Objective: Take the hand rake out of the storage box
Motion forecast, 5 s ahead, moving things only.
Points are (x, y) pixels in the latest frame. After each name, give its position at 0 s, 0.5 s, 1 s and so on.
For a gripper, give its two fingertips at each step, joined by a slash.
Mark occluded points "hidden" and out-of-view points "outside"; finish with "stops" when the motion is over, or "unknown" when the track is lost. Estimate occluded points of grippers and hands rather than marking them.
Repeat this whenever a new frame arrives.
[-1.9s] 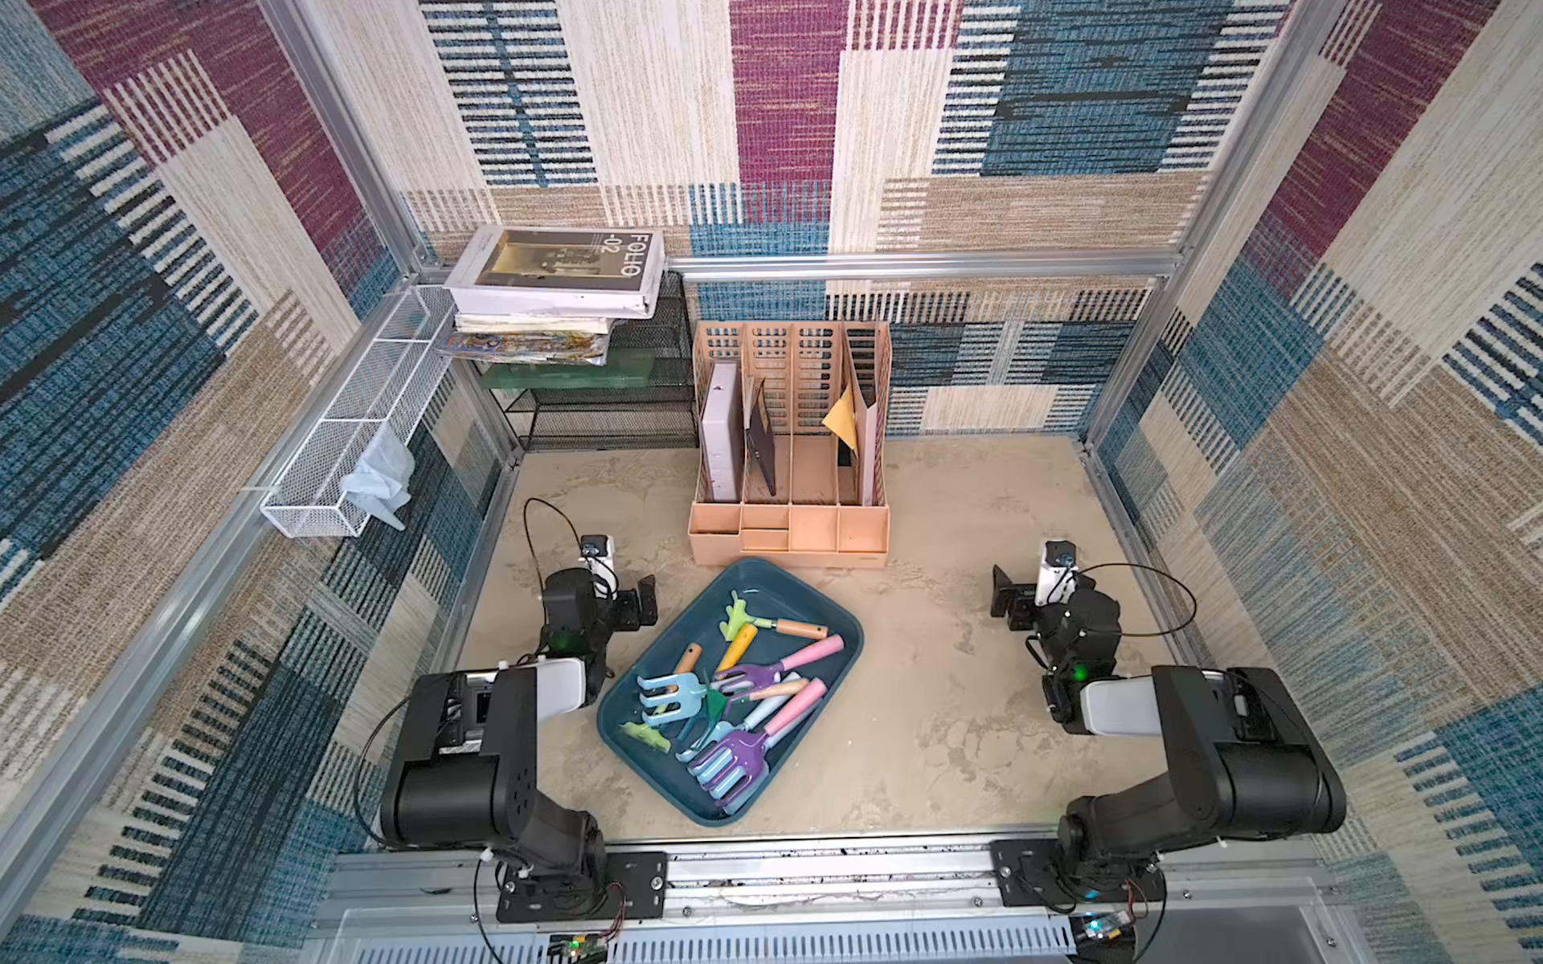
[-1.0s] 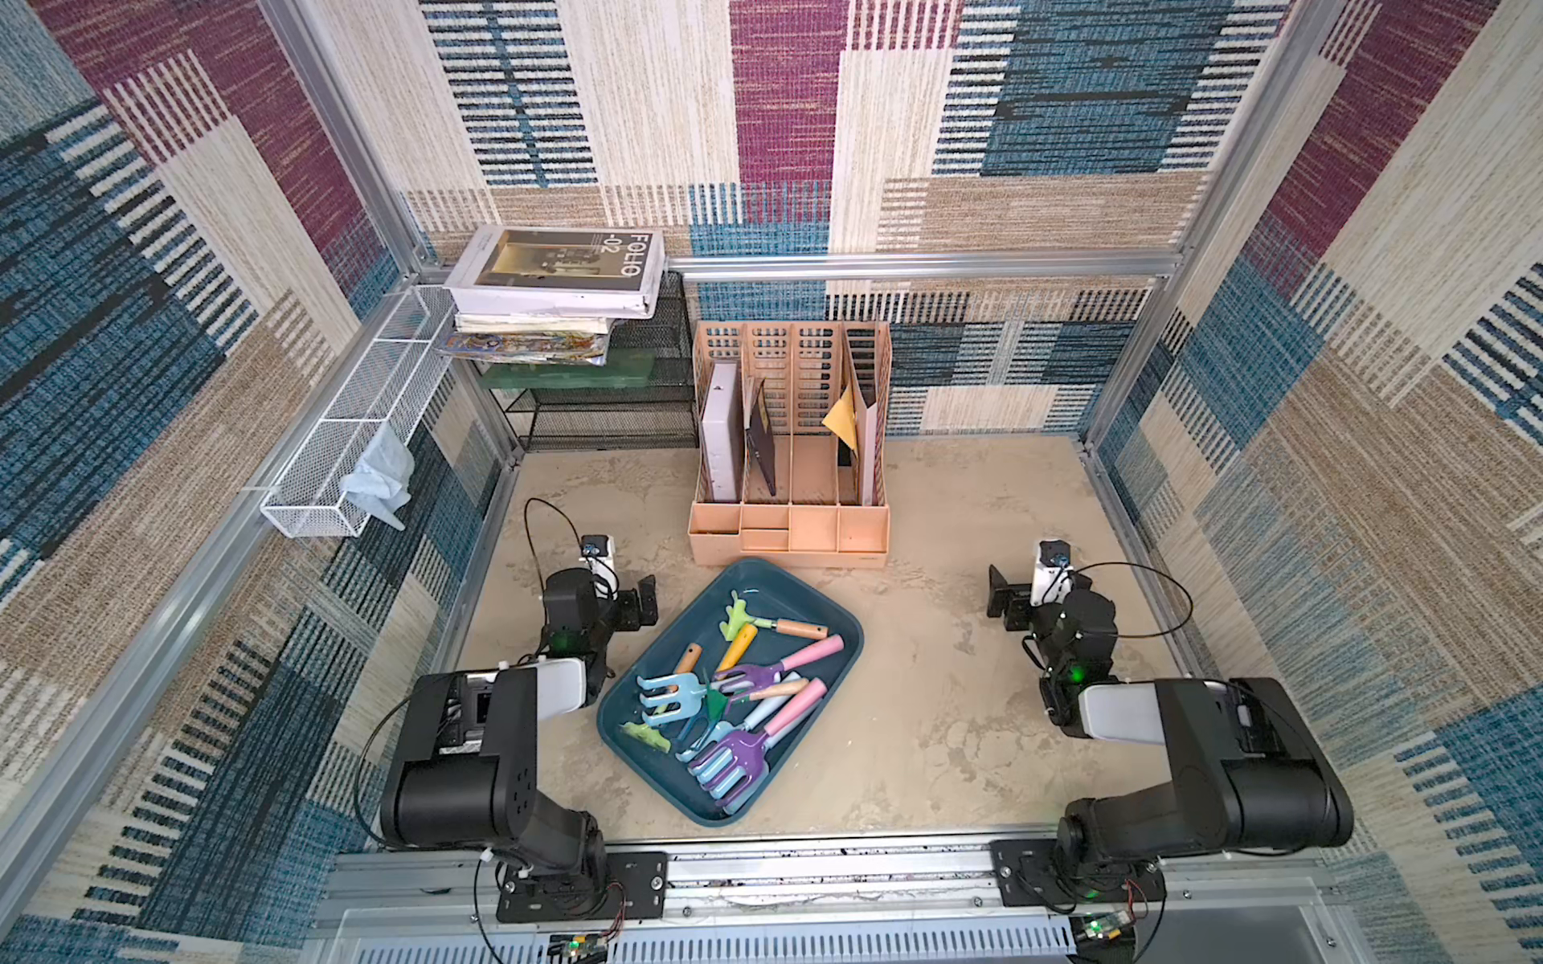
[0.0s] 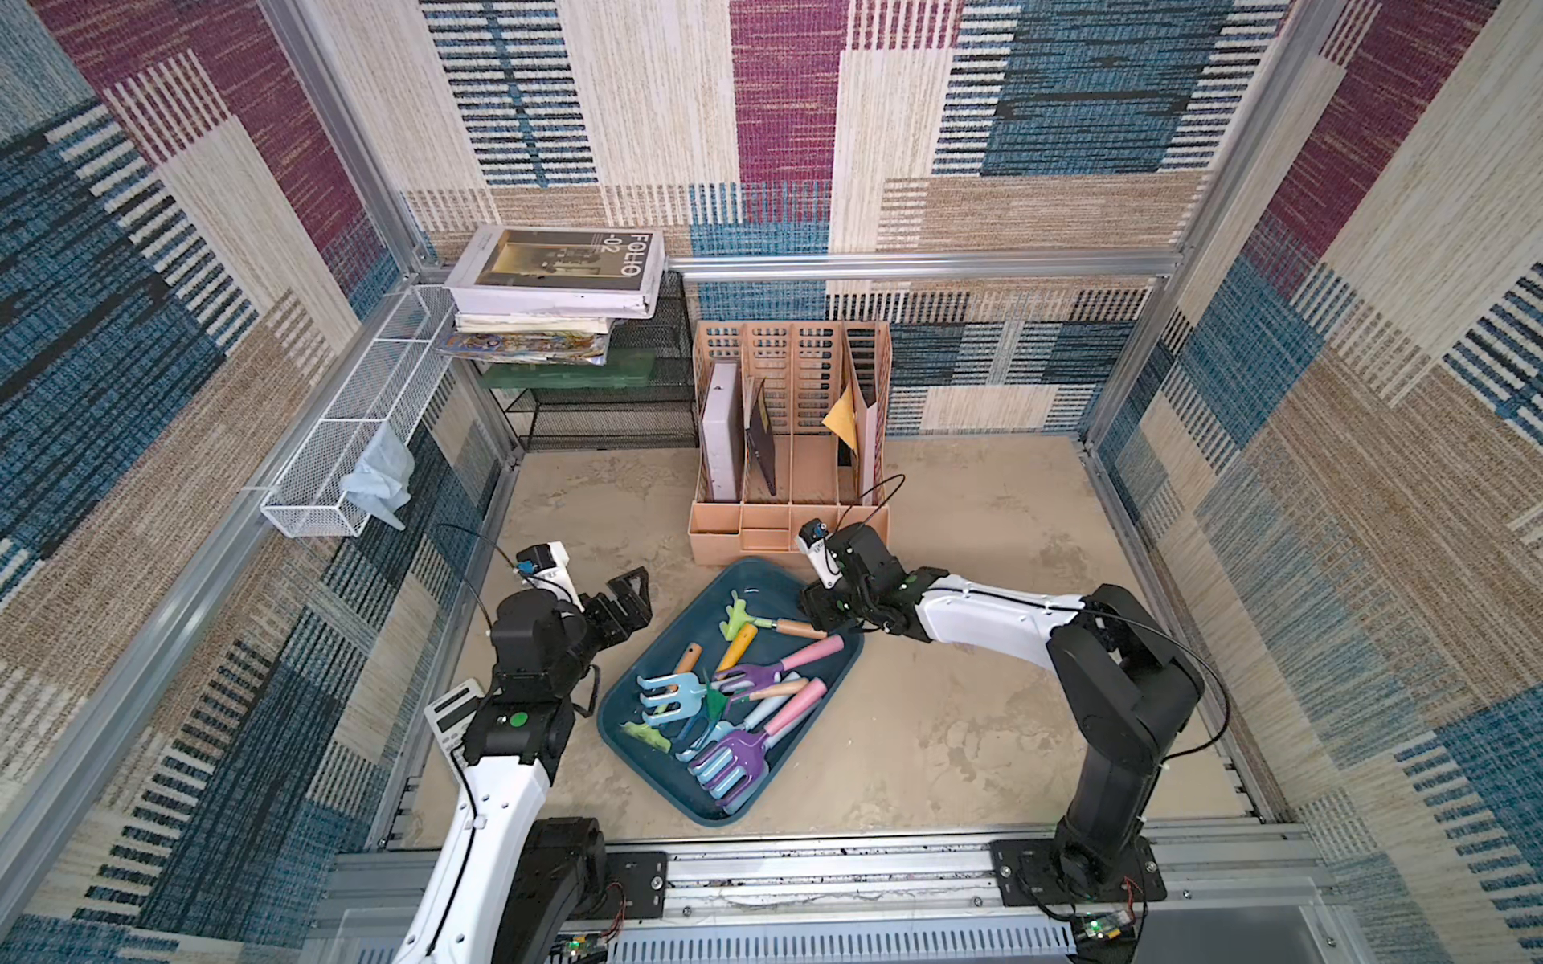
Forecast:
teal storage box: (730, 689) (743, 672) (816, 658) (833, 659) (832, 659) (811, 670) (829, 668) (834, 668) (863, 659) (940, 651) (1027, 663)
purple fork with pink handle: (776, 668) (787, 668) (857, 677) (873, 679) (871, 684) (841, 711) (836, 713) (834, 713) (882, 707) (967, 699) (1022, 706)
purple rake with pink handle: (755, 745) (742, 730) (791, 716) (806, 714) (798, 708) (757, 697) (765, 672) (767, 665) (811, 667) (890, 663) (960, 648)
dark green rake with wooden handle: (740, 699) (744, 684) (809, 677) (825, 677) (824, 675) (799, 679) (806, 664) (808, 660) (841, 658) (926, 651) (1000, 646)
right gripper: (808, 605)/(820, 619) (852, 628)/(864, 643) (912, 652)/(924, 664) (856, 611)/(868, 625) (818, 581)/(830, 595) (845, 606)/(860, 618) (865, 620)/(879, 632) (736, 673)/(758, 693) (768, 699)/(792, 720) (851, 694)/(873, 718) (914, 651)/(928, 677)

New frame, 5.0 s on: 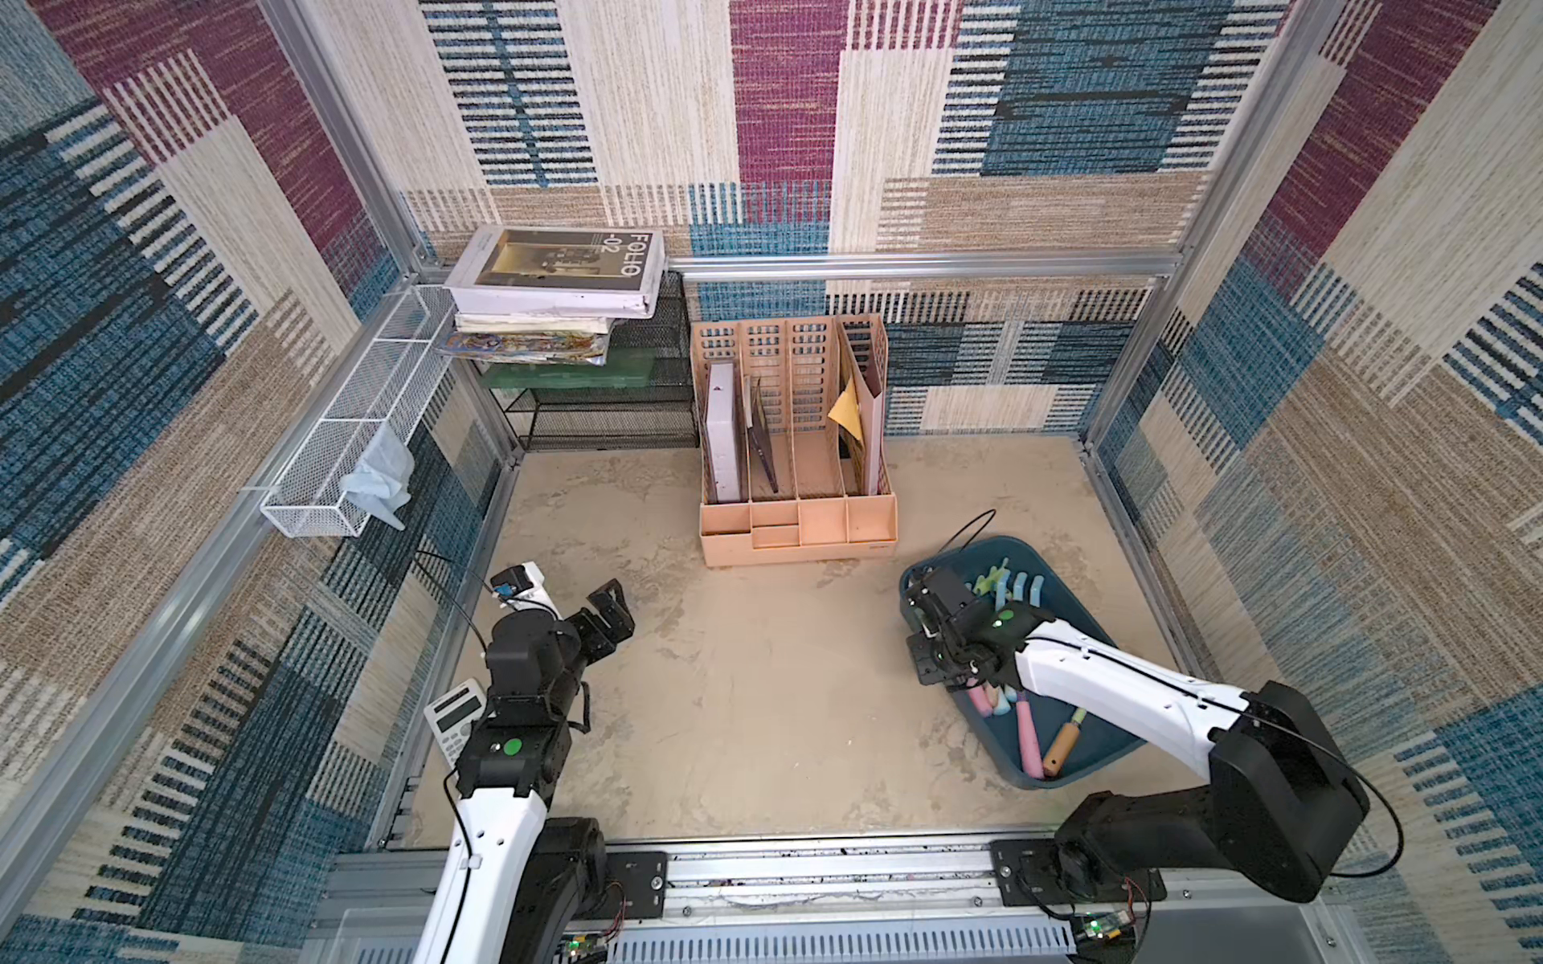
teal storage box: (1027, 663) (1030, 666) (1019, 638) (1000, 590) (992, 566) (984, 542) (979, 528) stops
purple fork with pink handle: (1022, 706) (1022, 706) (1003, 678) (975, 629) (966, 601) (958, 572) (953, 554) (958, 553) (963, 541) (916, 524) (808, 554)
purple rake with pink handle: (960, 648) (960, 644) (951, 613) (938, 567) (932, 543) (927, 520) stops
dark green rake with wooden handle: (1000, 646) (1004, 646) (994, 622) (975, 581) (965, 558) (956, 535) (950, 521) (952, 521) (963, 522) stops
left gripper: (617, 578)/(632, 627) (617, 580)/(632, 627) (617, 581)/(632, 627) (624, 580)/(636, 626) (640, 580)/(647, 623) (656, 579)/(659, 621) (684, 582)/(681, 623) (713, 588)/(707, 629) (733, 588)/(721, 630) (767, 601)/(740, 648) (827, 631)/(788, 670)
right gripper: (914, 651)/(928, 677) (936, 593)/(947, 614) (954, 536)/(962, 556) (959, 510)/(967, 529) (953, 526)/(962, 545) (946, 542)/(958, 562) (946, 551)/(958, 571) (950, 555)/(964, 568) (955, 542)/(968, 553) (906, 527)/(923, 546) (796, 562)/(822, 576)

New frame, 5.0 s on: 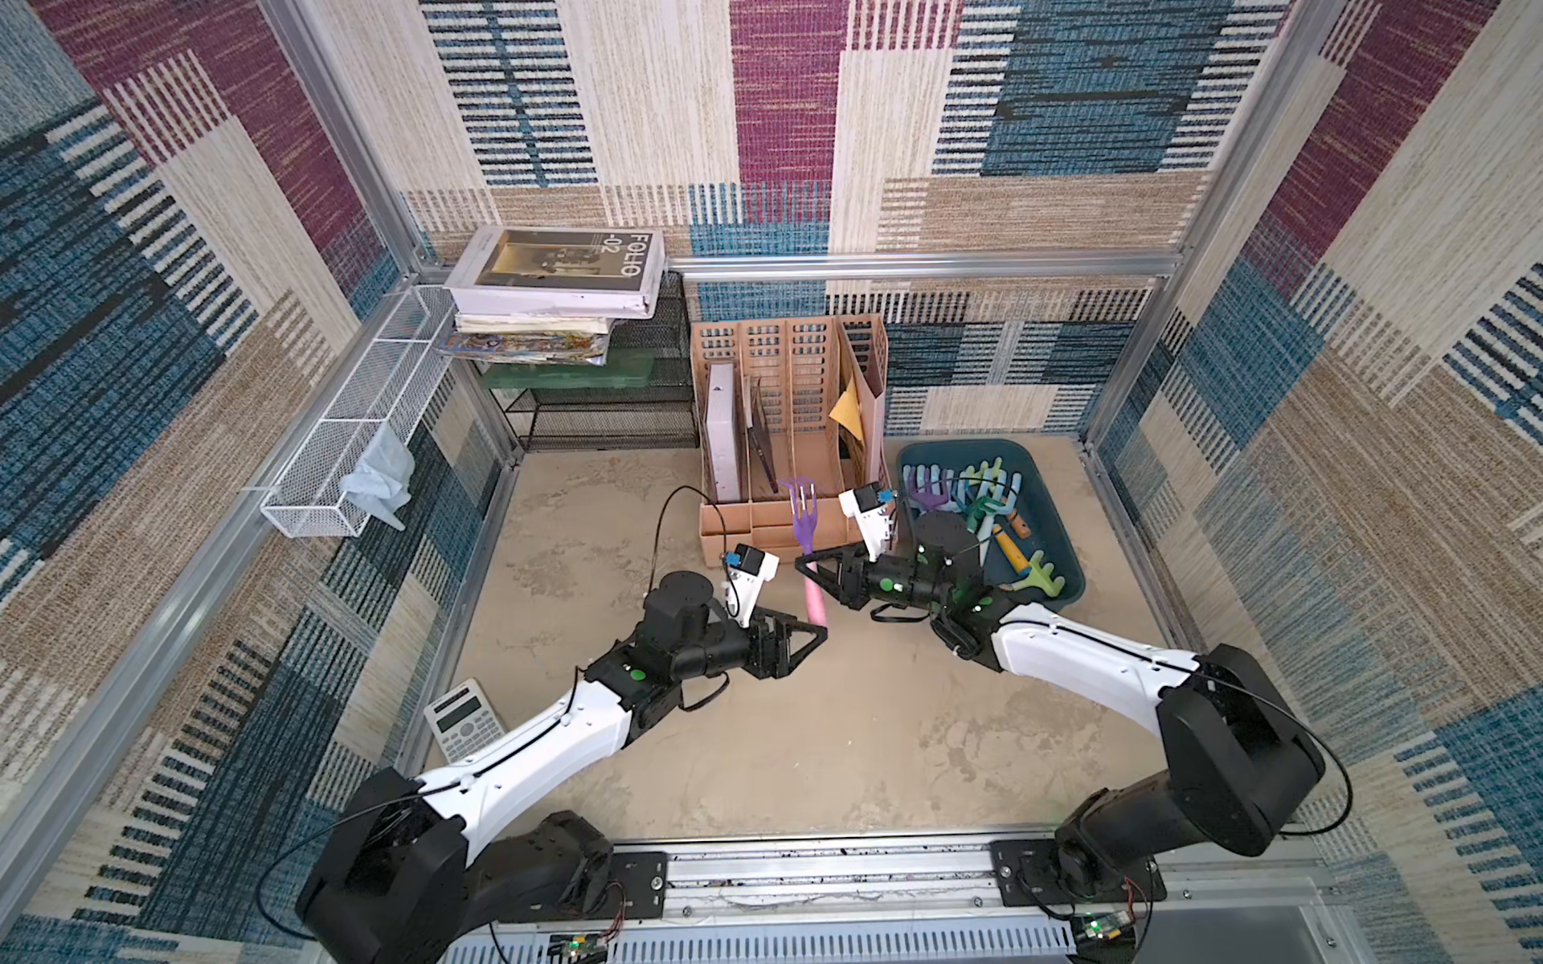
purple fork with pink handle: (808, 554) (812, 546) (757, 566) hidden hidden hidden (687, 692) (659, 678) (635, 667) stops
left gripper: (827, 631)/(788, 670) (831, 617)/(802, 642) (762, 620)/(755, 642) (702, 699)/(712, 705) (688, 711)/(702, 712) (683, 701)/(699, 702) (678, 692)/(697, 692) (649, 681)/(669, 682) (625, 672)/(645, 674) stops
right gripper: (796, 562)/(822, 576) (800, 558)/(826, 574) (862, 541)/(891, 579) (922, 541)/(943, 583) (933, 544)/(954, 585) (933, 547)/(957, 586) (933, 549)/(960, 588) (941, 551)/(962, 591) (949, 552)/(965, 593) stops

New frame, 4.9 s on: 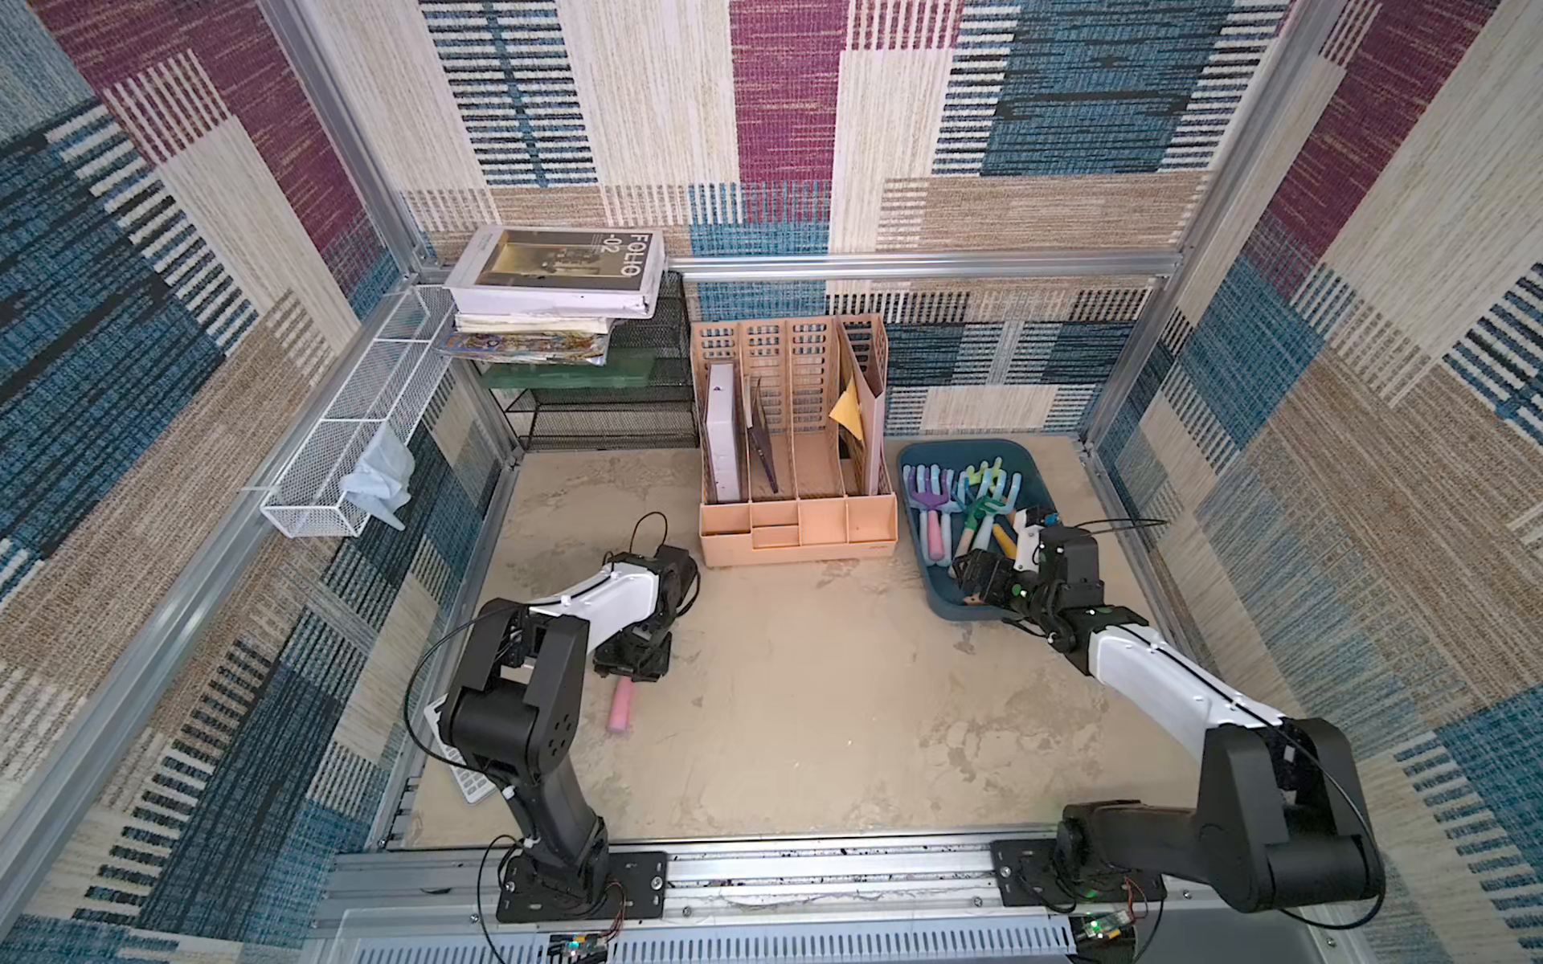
purple rake with pink handle: (931, 509) (931, 509) (931, 509) (931, 509) (921, 520) (874, 576) (824, 636) (819, 645) (820, 646) (772, 648) (712, 659)
left gripper: (612, 668)/(644, 672) (673, 633)/(676, 668) (687, 634)/(684, 679) (689, 632)/(689, 678) (687, 630)/(688, 676) (688, 625)/(691, 671) (702, 622)/(703, 668) (771, 638)/(765, 679) (815, 680)/(846, 689) (765, 689)/(787, 695) (703, 692)/(722, 695)
right gripper: (960, 559)/(969, 598) (962, 545)/(975, 576) (933, 535)/(953, 552) (928, 529)/(946, 539) (917, 551)/(933, 561) (872, 618)/(887, 625) (823, 679)/(841, 684) (865, 643)/(870, 670) (960, 615)/(957, 653) stops

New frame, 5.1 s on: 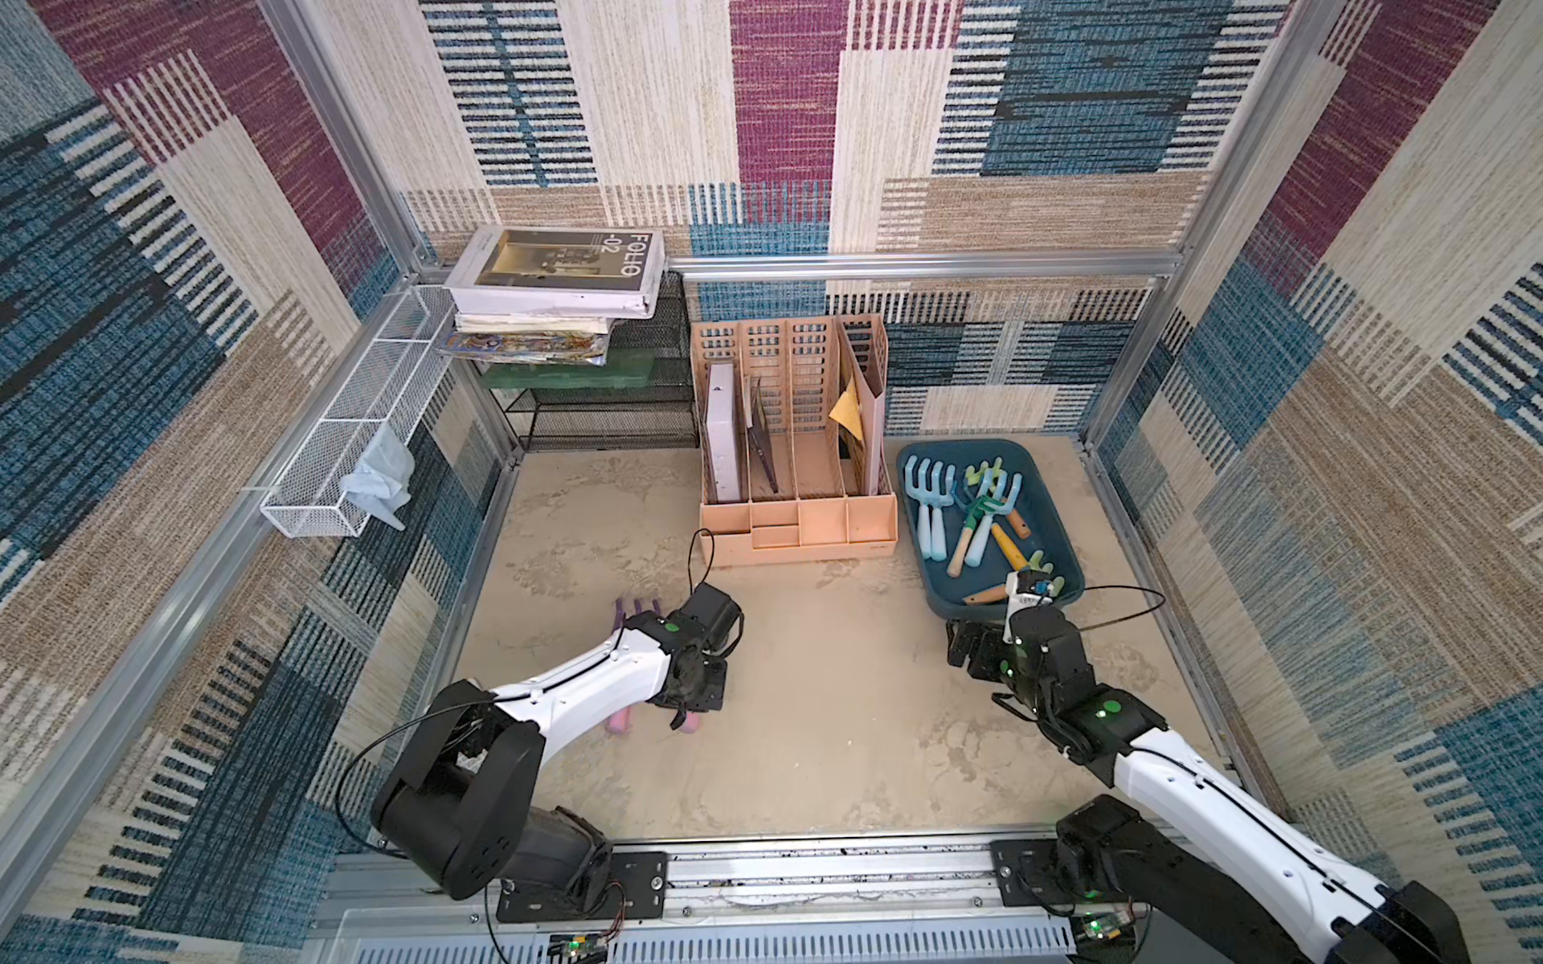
dark green rake with wooden handle: (967, 530) (967, 530) (967, 530) (967, 530) (967, 530) (967, 530) (967, 530) (964, 530) (968, 518) (875, 597) (850, 658)
left gripper: (685, 692)/(704, 694) (673, 684)/(692, 687) (673, 678)/(692, 680) (669, 681)/(690, 684) (664, 682)/(693, 684) (702, 633)/(710, 666) (715, 628)/(713, 674) (712, 636)/(711, 682) stops
right gripper: (950, 622)/(950, 663) (950, 622)/(950, 663) (950, 622)/(950, 663) (952, 622)/(952, 663) (952, 624)/(952, 665) (957, 604)/(954, 643) (963, 555)/(964, 587) (956, 529)/(969, 545) (962, 515)/(975, 525) (866, 597)/(882, 602) (839, 658)/(858, 660)

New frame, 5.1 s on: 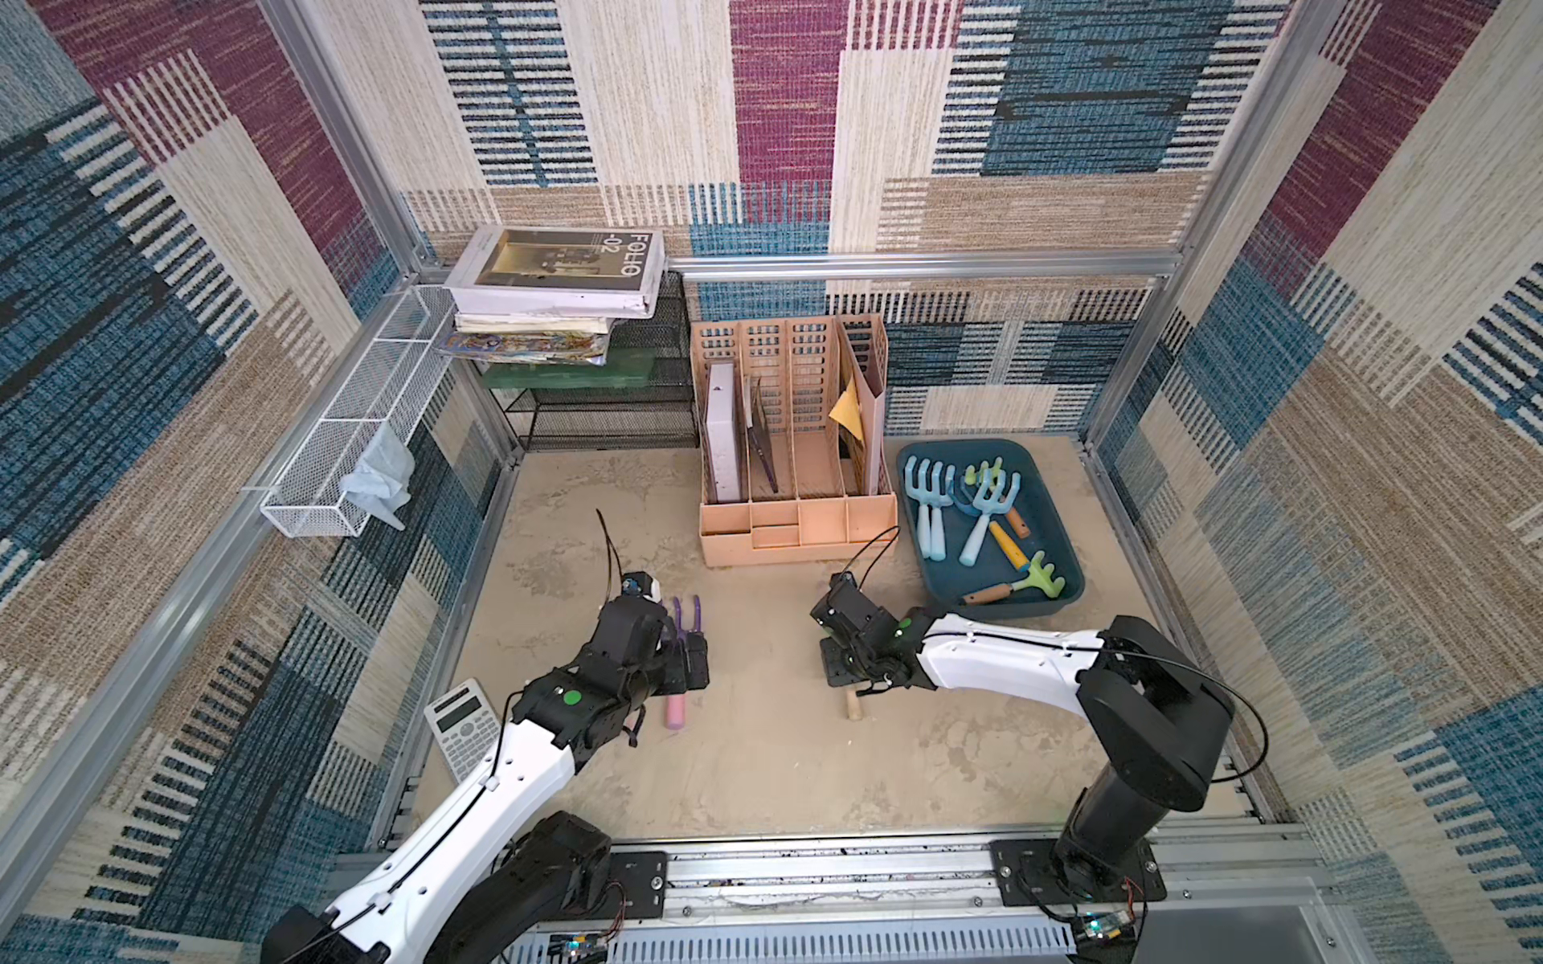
dark green rake with wooden handle: (849, 665) (853, 665) (853, 665) (853, 665) (846, 667) (811, 664) (792, 658) (789, 659) (776, 659) (737, 653) (732, 653)
left gripper: (704, 639)/(706, 684) (731, 643)/(734, 688) (807, 663)/(807, 702) (842, 687)/(864, 703) (839, 696)/(860, 704) (800, 689)/(813, 700) (784, 682)/(798, 693) (780, 682)/(798, 691) (767, 681)/(788, 687) (727, 673)/(749, 678) (722, 663)/(744, 668)
right gripper: (837, 665)/(856, 668) (850, 651)/(874, 663) (912, 597)/(914, 638) (950, 608)/(950, 649) stops

